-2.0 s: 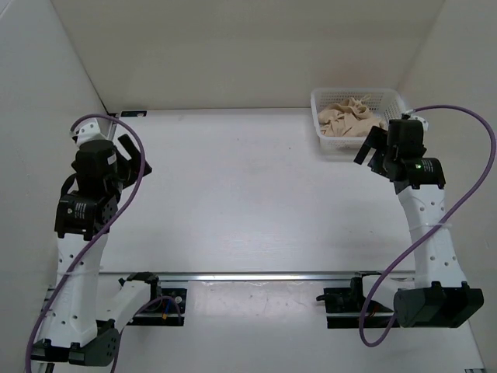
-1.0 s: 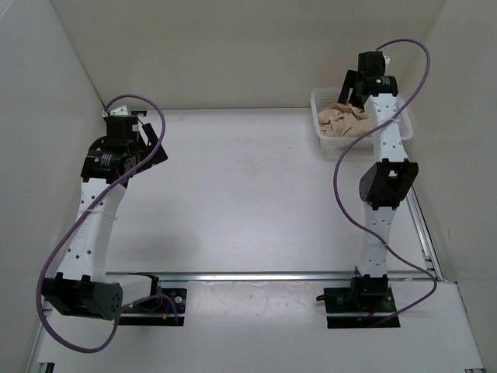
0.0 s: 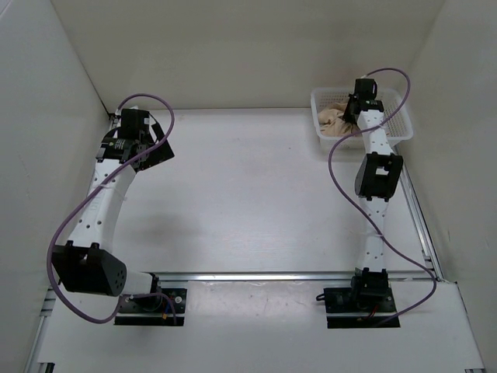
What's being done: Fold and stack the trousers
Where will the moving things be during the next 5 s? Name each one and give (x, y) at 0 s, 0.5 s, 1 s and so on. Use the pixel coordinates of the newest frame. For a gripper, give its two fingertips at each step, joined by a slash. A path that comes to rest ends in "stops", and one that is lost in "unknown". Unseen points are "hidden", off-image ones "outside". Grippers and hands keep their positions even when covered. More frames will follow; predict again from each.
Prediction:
beige trousers: (349, 120) (335, 96) (291, 158) (268, 216) (268, 216) (267, 214) (262, 188) (254, 189) (255, 217) (257, 223) (258, 220)
robot's left gripper: (141, 167)/(167, 156) (133, 169)/(160, 156) (124, 179)/(151, 164) (172, 213)/(196, 206) (215, 239)/(240, 237) (242, 235)/(242, 235) (205, 145)/(205, 145) (138, 127)/(138, 127) (178, 179)/(179, 179) (206, 227)/(230, 222) (227, 227)/(227, 227)
robot's right gripper: (349, 120)/(349, 120) (358, 36)/(358, 36) (277, 138)/(301, 136) (306, 186)/(317, 188) (302, 207)/(319, 213) (308, 213)/(308, 214) (307, 146)/(307, 146) (345, 133)/(345, 133) (331, 182)/(331, 182) (298, 209)/(315, 214) (287, 177)/(301, 180)

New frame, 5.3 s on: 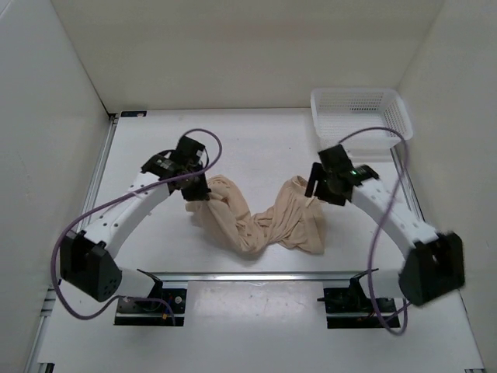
beige trousers: (259, 218) (256, 214) (254, 211) (244, 201) (243, 199) (245, 199) (247, 199) (260, 155) (265, 183) (263, 188) (262, 187)
robot's left gripper: (208, 198)/(208, 198) (200, 187)/(200, 187) (197, 187)/(197, 187) (154, 114)/(154, 114) (155, 170)/(163, 165) (148, 227)/(163, 213) (152, 216)/(153, 215) (125, 130)/(125, 130) (112, 161)/(120, 151) (119, 193)/(131, 180) (126, 195)/(142, 176)
robot's right gripper: (308, 195)/(328, 201) (304, 249)/(320, 262) (305, 243)/(305, 243) (343, 127)/(343, 127) (358, 214)/(358, 214) (357, 213)/(357, 213) (354, 211)/(354, 211) (370, 160)/(370, 160) (384, 188)/(387, 192) (377, 184)/(394, 199) (343, 213)/(358, 231)

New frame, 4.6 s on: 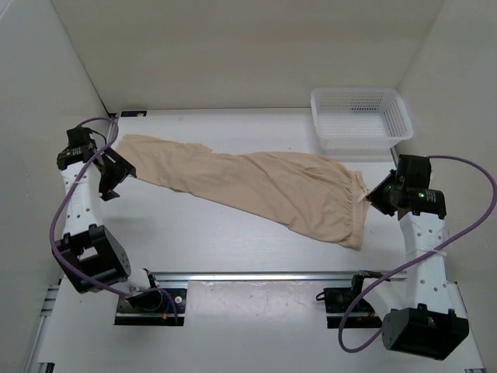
beige trousers: (262, 187) (262, 187) (262, 187) (257, 183) (247, 174) (249, 175) (253, 172) (250, 164) (241, 171) (257, 204) (257, 204)
robot's left gripper: (119, 194)/(134, 177) (127, 192)/(142, 174) (129, 188)/(141, 173) (134, 176)/(134, 176) (121, 162)/(122, 160) (121, 183)/(135, 168) (134, 168)/(134, 168) (119, 113)/(119, 113) (103, 142)/(103, 142) (94, 169)/(103, 154) (173, 140)/(191, 134)
robot's right gripper: (368, 198)/(372, 202) (345, 213)/(358, 232) (343, 228)/(352, 244) (344, 234)/(345, 238) (359, 189)/(359, 189) (358, 205)/(358, 205) (366, 210)/(366, 210) (392, 153)/(392, 153) (394, 195)/(394, 195) (389, 208)/(400, 224) (361, 181)/(363, 183)

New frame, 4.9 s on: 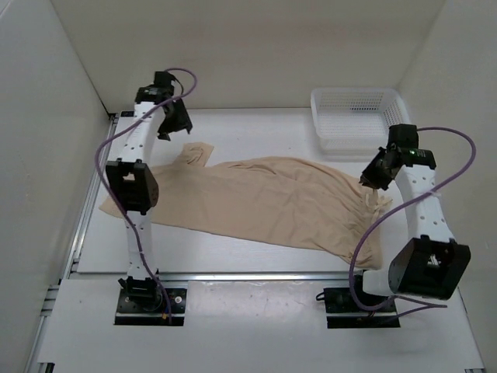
beige trousers: (257, 204) (257, 204) (257, 204) (258, 200) (254, 196) (253, 197) (253, 199) (252, 200) (252, 199) (251, 193) (250, 193)
robot's left gripper: (170, 139)/(187, 132) (183, 151)/(204, 145) (197, 157)/(197, 157) (176, 128)/(176, 128) (136, 94)/(136, 94) (149, 109)/(149, 109) (143, 130)/(143, 130) (150, 158)/(160, 149) (158, 147)/(158, 147) (130, 104)/(130, 104) (144, 111)/(144, 111)
robot's right gripper: (362, 182)/(363, 182) (357, 175)/(367, 184) (359, 186)/(367, 192) (370, 189)/(370, 189) (379, 192)/(379, 192) (380, 188)/(380, 188) (380, 188)/(380, 188) (380, 188)/(380, 188) (380, 188)/(380, 188) (389, 176)/(389, 176) (389, 176)/(389, 176)

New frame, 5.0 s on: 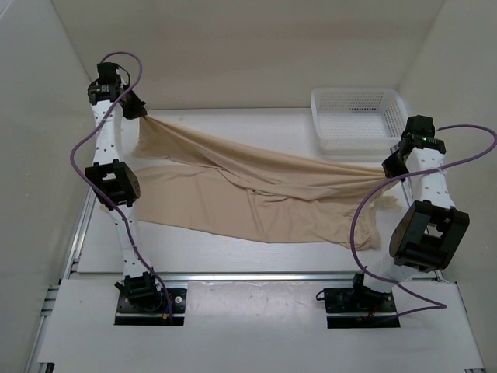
robot's left gripper: (144, 113)/(144, 113) (134, 114)/(151, 99) (149, 144)/(151, 142) (159, 157)/(168, 150) (161, 147)/(161, 147) (156, 130)/(171, 115) (160, 131)/(170, 123) (183, 144)/(185, 142) (174, 141)/(174, 141) (160, 165)/(160, 165) (154, 170)/(160, 165)

